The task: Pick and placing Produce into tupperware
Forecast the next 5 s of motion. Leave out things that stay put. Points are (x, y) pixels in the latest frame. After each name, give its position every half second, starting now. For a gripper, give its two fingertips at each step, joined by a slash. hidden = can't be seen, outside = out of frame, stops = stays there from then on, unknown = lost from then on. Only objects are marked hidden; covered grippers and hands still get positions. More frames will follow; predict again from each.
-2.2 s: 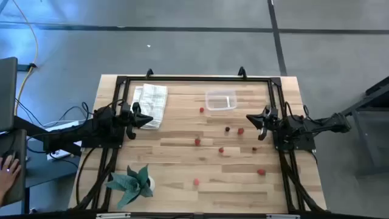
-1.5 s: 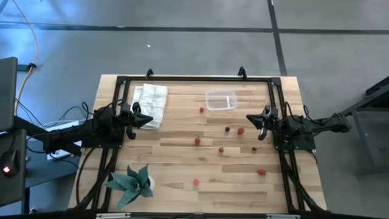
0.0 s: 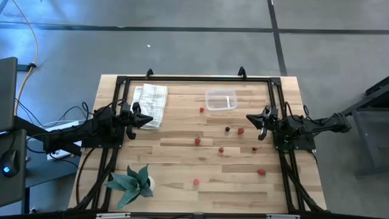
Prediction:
dark blackberry: (227, 129) (227, 129) (227, 129) (227, 129) (227, 129) (227, 129) (227, 129) (227, 127) (225, 117) (223, 108) (222, 106)
robot's left gripper: (153, 119)/(153, 119) (153, 115)/(153, 115) (151, 106)/(151, 106) (151, 105)/(151, 105) (150, 104)/(150, 105) (163, 90)/(164, 91) (169, 89)/(170, 93) stops
robot's right gripper: (246, 116)/(246, 116) (246, 116)/(246, 116) (252, 107)/(252, 107) (239, 121)/(239, 121) (226, 118)/(227, 116) (232, 123)/(234, 120) (233, 126)/(233, 123) (231, 127)/(231, 123) (230, 127)/(230, 126) (227, 112)/(227, 112) (229, 100)/(229, 100)

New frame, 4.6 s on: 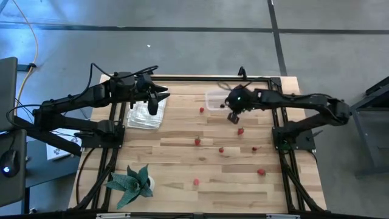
robot's left gripper: (168, 89)/(170, 94) (168, 89)/(170, 93) (167, 91)/(169, 95) (177, 95)/(180, 99) (195, 111)/(198, 115) (202, 111)/(204, 115) (201, 108)/(203, 112) stops
robot's right gripper: (229, 106)/(229, 106) (229, 101)/(229, 101) (225, 106)/(226, 105) (219, 95)/(221, 92) (227, 79)/(230, 75) (233, 73)/(235, 69) (235, 75)/(237, 71) (235, 75)/(238, 71) (239, 72)/(242, 68) stops

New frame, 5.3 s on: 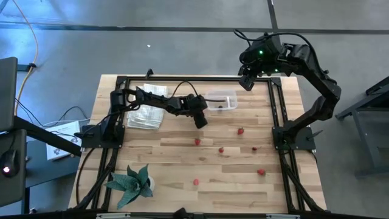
small red berry: hidden hidden (196, 113) hidden hidden hidden hidden hidden (187, 116) (187, 116) hidden
robot's left gripper: (202, 109)/(203, 113) (202, 112)/(202, 112) (205, 106)/(205, 106) (199, 105)/(201, 112) (197, 110)/(200, 116) (197, 108)/(200, 114) (198, 112)/(198, 112) (194, 108)/(196, 111) (185, 108)/(190, 114) (185, 110)/(189, 116) (186, 112)/(190, 118)

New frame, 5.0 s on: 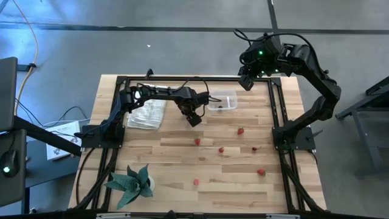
dark blackberry: (220, 106) (220, 106) (220, 106) (220, 106) (219, 106) (218, 106) (216, 106) (216, 106) (215, 106) stops
clear plastic container: (221, 100) (221, 100) (221, 100) (221, 100) (220, 100) (218, 100) (217, 100) (216, 100) stops
robot's left gripper: (186, 112)/(190, 118) (186, 112)/(190, 117) (187, 113)/(189, 115) (188, 109)/(189, 111) (190, 104)/(192, 106) (190, 104)/(191, 106) (190, 104)/(191, 107) (190, 104)/(191, 107) (190, 104)/(191, 106) (189, 104)/(191, 107) (202, 100)/(203, 102)
robot's right gripper: (240, 72)/(243, 68) (240, 72)/(243, 68) (240, 72)/(243, 68) (245, 75)/(245, 74) (249, 90)/(249, 90) (241, 102)/(241, 102) (232, 99)/(232, 99) (235, 99)/(235, 99) (233, 103)/(233, 103) (229, 105)/(229, 105) (232, 96)/(232, 96)

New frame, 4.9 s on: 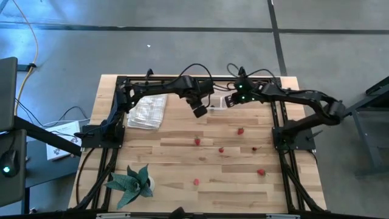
robot's left gripper: (195, 102)/(197, 104) (209, 100)/(210, 102) (206, 98)/(208, 101) (205, 95)/(207, 99) (201, 95)/(205, 100) (189, 93)/(191, 95) (188, 94)/(189, 96) (188, 95)/(189, 97) (189, 95)/(190, 97) (189, 95)/(190, 97) (190, 99)/(192, 102)
robot's right gripper: (230, 98)/(230, 98) (236, 91)/(236, 91) (240, 89)/(240, 89) (240, 90)/(240, 90) (242, 94)/(242, 94) (232, 104)/(232, 104) (228, 98)/(228, 98) (232, 100)/(232, 100) (226, 100)/(226, 100) (225, 99)/(225, 99) (233, 100)/(233, 100)

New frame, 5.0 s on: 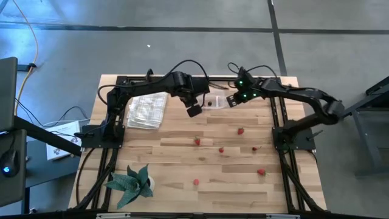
red strawberry: (198, 142) (198, 142) (198, 142) (198, 142) hidden hidden hidden (192, 144) (190, 145) (188, 144) (186, 144)
robot's left gripper: (190, 99)/(192, 102) (194, 122)/(194, 129) (198, 136)/(195, 143) (196, 131)/(194, 138) (202, 134)/(200, 140) (204, 138)/(202, 145) (204, 138)/(203, 144) (204, 140)/(203, 146) (205, 139)/(205, 145) (195, 139)/(194, 146) (194, 146)/(190, 152)
robot's right gripper: (233, 100)/(233, 100) (240, 100)/(242, 98) (243, 102)/(246, 101) stops

